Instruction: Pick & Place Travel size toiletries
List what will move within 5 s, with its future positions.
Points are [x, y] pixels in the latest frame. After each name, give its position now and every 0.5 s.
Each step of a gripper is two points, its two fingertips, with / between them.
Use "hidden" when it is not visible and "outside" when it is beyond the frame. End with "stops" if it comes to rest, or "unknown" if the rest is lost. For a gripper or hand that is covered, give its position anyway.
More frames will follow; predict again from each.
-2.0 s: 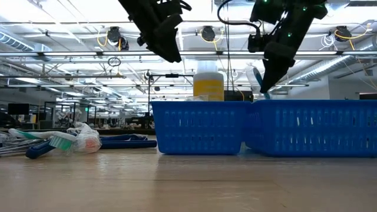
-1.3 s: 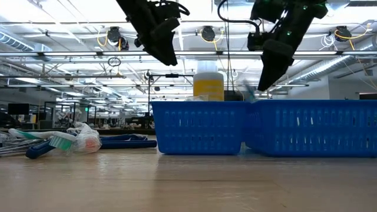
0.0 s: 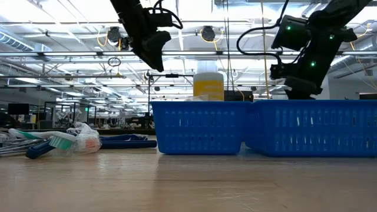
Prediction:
wrapped red toothbrush: [85, 138] [85, 138] [85, 138] [85, 138] [87, 139] [95, 131] [105, 126] [120, 122] [127, 69] [177, 27] [198, 34]
blue disposable razor: [53, 144] [53, 144] [53, 144] [53, 144] [54, 144] [61, 143] [67, 142] stops
robot's left gripper: [157, 69]/[162, 71] [144, 65]/[149, 66] [98, 109]/[92, 111] [98, 124]/[85, 128] [99, 129]/[88, 133] [101, 134]/[91, 139] [101, 143]/[91, 148] [80, 137]/[78, 138] [121, 77]/[121, 77] [183, 38]/[184, 38] [198, 54]/[198, 54]
robot's right gripper: [284, 128]/[287, 126] [290, 117]/[293, 117] [262, 66]/[264, 69] [258, 76]/[261, 79] [258, 81]/[260, 83] [258, 81]/[260, 83] [258, 85]/[260, 87] [257, 84]/[259, 86] [253, 79]/[255, 82] [230, 49]/[228, 55] [205, 34]/[204, 44]

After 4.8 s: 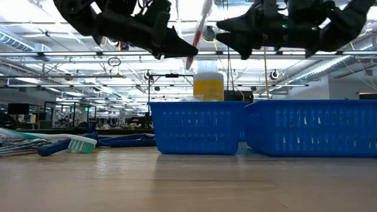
wrapped red toothbrush: [198, 33] [199, 37] [199, 36] [207, 41] [232, 63] [250, 86] hidden hidden hidden hidden hidden
blue plastic basket: [198, 128] [198, 128] [198, 128] [198, 128] [198, 128] [198, 128] [198, 128] [198, 128] [198, 128] [198, 128] [190, 128]
blue plastic basket: [320, 128] [320, 128] [320, 128] [320, 128] [320, 128] [320, 128] [320, 128] [320, 128] [320, 128] [320, 128] [312, 128]
robot's left gripper: [198, 51]/[198, 51] [198, 56]/[198, 55] [198, 54]/[198, 54] [190, 56]/[194, 52] [184, 61]/[190, 57] [182, 64]/[188, 60] [180, 67]/[187, 63] [179, 69]/[186, 65] [177, 72]/[184, 69] stops
robot's right gripper: [214, 38]/[212, 48] [201, 23]/[200, 34] [201, 28]/[200, 30] [203, 34]/[203, 35] [234, 64]/[234, 65] [242, 94]/[243, 95] [239, 94]/[241, 97] [233, 85]/[235, 89] [283, 89]/[273, 100] outside [361, 131]/[352, 137]

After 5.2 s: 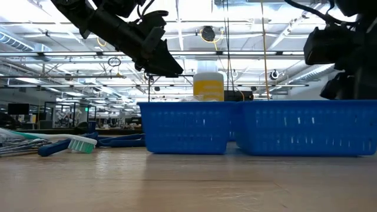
green and white toothbrush: [46, 138] [46, 138] [46, 138] [46, 138] [47, 138] [52, 137] [54, 120] [60, 101] [64, 122] [70, 128] [74, 130]
blue disposable razor: [69, 142] [69, 142] [69, 142] [69, 142] [69, 142] [69, 142] [68, 143] [68, 143] [68, 143] [71, 142] [78, 142]
clear packet of cotton swabs: [19, 145] [19, 145] [19, 145] [19, 145] [19, 146] [19, 146] [16, 130] [19, 122] [19, 134] [22, 138] [24, 142]
robot's left gripper: [176, 75]/[183, 71] [174, 70]/[179, 67] [104, 84]/[81, 75] [70, 120]/[36, 119] [55, 145]/[20, 153] [46, 149]/[31, 153] [46, 131]/[43, 132] [54, 115]/[52, 115] [56, 128]/[54, 128] [64, 133]/[61, 134] [67, 147]/[65, 148]
robot's right gripper: [352, 130]/[343, 136] [359, 125]/[349, 132] [332, 77]/[322, 86] [297, 42]/[288, 50] [295, 36]/[285, 44] stops

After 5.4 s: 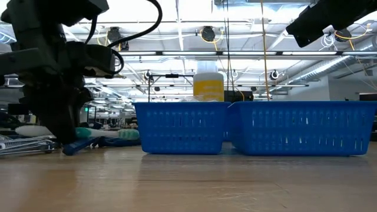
green and white toothbrush: [78, 132] [66, 100] [155, 11] [188, 18] [195, 29] [198, 34] [226, 56] [250, 82] [257, 96] hidden hidden
robot's left gripper: [77, 145]/[75, 146] [66, 109]/[66, 109] [167, 17]/[167, 17] [197, 36]/[197, 36] [200, 41]/[200, 41] [200, 40]/[201, 40] [187, 58]/[193, 56] [173, 72]/[182, 73] [171, 75]/[180, 77] [168, 81]/[176, 83] [120, 125]/[121, 125]
robot's right gripper: [295, 38]/[286, 45] [295, 38]/[286, 45] [246, 47]/[244, 50] [211, 26]/[210, 35] [196, 32]/[196, 39] [197, 33]/[197, 34] [217, 50]/[217, 50] [243, 92]/[243, 92] [244, 97]/[244, 97] [235, 87]/[236, 89] [240, 73]/[240, 77]

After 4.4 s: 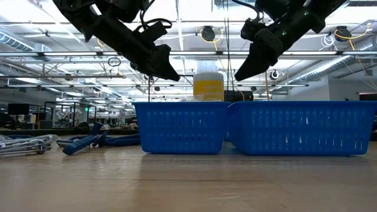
blue disposable razor: [13, 138] [13, 138] [13, 138] [13, 138] [13, 138] [12, 138] [26, 121] [107, 47] [183, 20] [208, 37] [207, 40]
robot's left gripper: [170, 77]/[179, 79] [137, 117]/[140, 116] [49, 122]/[47, 126] outside outside outside outside [122, 38]/[122, 38] [195, 28]/[195, 27] [209, 44]/[209, 44] [209, 47]/[209, 47]
robot's right gripper: [235, 87]/[236, 89] [240, 73]/[241, 77] [240, 75]/[240, 78] [243, 88]/[243, 90] [243, 77]/[243, 79] [243, 75]/[243, 78] [244, 76]/[243, 78] [241, 74]/[241, 77] [231, 46]/[228, 54] [205, 45]/[203, 54] [199, 48]/[198, 53]

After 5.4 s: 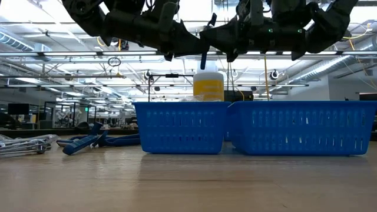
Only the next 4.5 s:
blue disposable razor: [207, 41] [218, 19] [287, 51] [292, 85] [292, 144] stops
blue disposable razor: [81, 141] [81, 141] [81, 141] [81, 141] [81, 141] [81, 141] [83, 140] [85, 139] [103, 113] [159, 48]
robot's left gripper: [208, 48]/[208, 48] [201, 63]/[205, 59] [196, 72]/[202, 67] [196, 71]/[202, 67] [189, 82]/[194, 79] [117, 114]/[119, 113] [109, 142]/[114, 144] [103, 148]/[106, 149] [113, 120]/[114, 120] [176, 24]/[176, 24]
robot's right gripper: [199, 50]/[199, 51] [210, 29]/[210, 30] [269, 68]/[267, 70] [280, 107]/[277, 109] [287, 94]/[277, 100] [296, 73]/[284, 80] [286, 70]/[275, 77] [286, 70]/[275, 77] [285, 70]/[275, 77] [251, 59]/[247, 63]

